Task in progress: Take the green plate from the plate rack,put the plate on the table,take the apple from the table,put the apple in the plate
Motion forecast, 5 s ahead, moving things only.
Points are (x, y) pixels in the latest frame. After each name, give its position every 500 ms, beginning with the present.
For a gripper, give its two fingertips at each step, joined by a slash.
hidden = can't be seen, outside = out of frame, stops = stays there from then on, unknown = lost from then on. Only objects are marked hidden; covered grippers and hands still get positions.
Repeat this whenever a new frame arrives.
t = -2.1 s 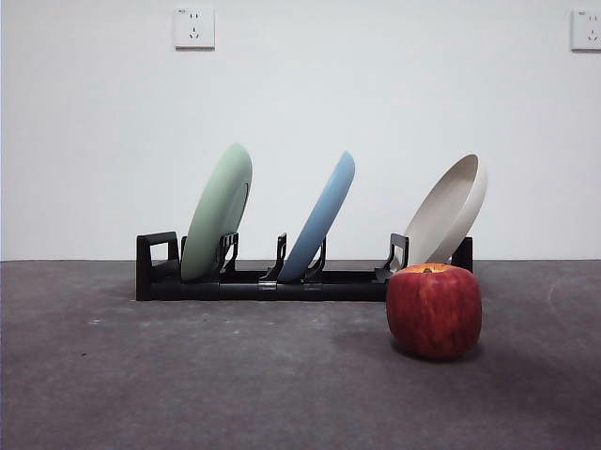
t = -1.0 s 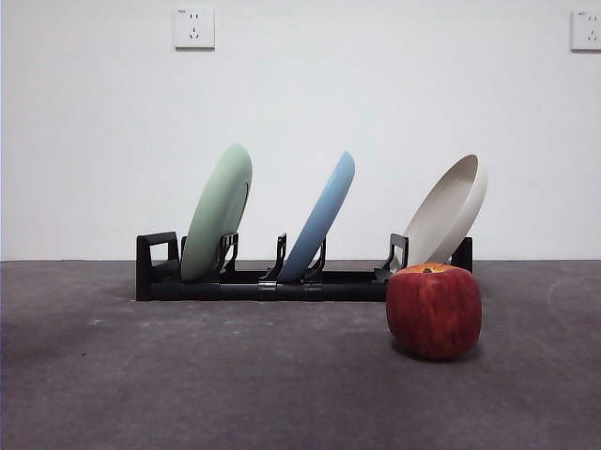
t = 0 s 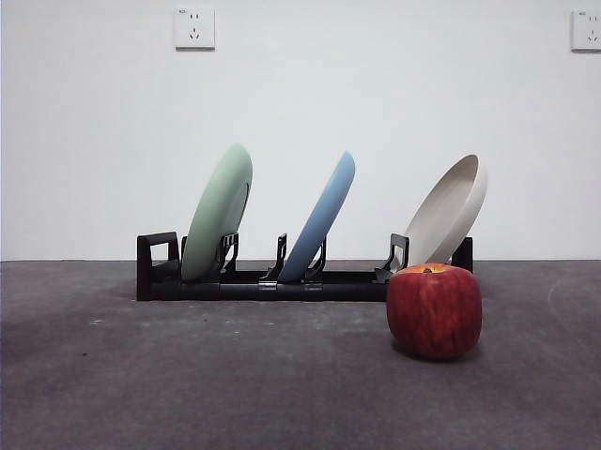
green plate: (217, 212) (217, 212) (217, 212) (218, 210) (219, 183) (200, 63) (243, 109) (239, 289) (253, 334) stops
left gripper: outside outside (219, 155)/(268, 134) (225, 177)/(258, 173) (222, 159)/(241, 161) outside (280, 92)/(291, 112) (236, 290)/(238, 318) (231, 349)/(233, 386) (312, 225)/(321, 243) outside

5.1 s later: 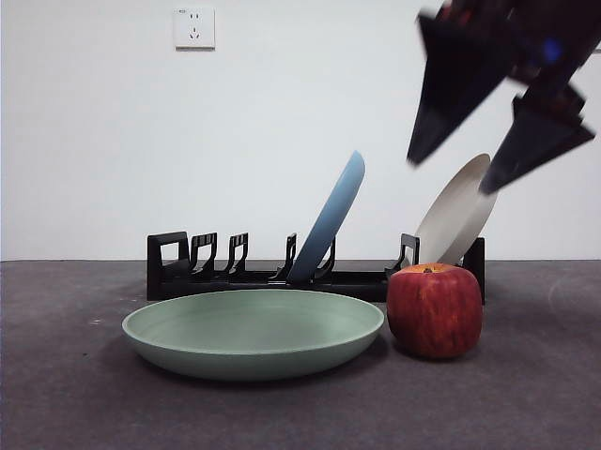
red apple: (434, 310) (434, 310) (436, 310) (430, 295) (370, 219) (293, 292) (285, 303) (278, 302) stops
right gripper: (412, 163)/(484, 192) (394, 289)/(473, 287) (400, 311)/(476, 303) (400, 302)/(470, 291) (340, 220)/(412, 217) (259, 303)/(334, 287) (255, 308)/(332, 293) (308, 221)/(387, 235) (460, 19)/(532, 89) outside outside

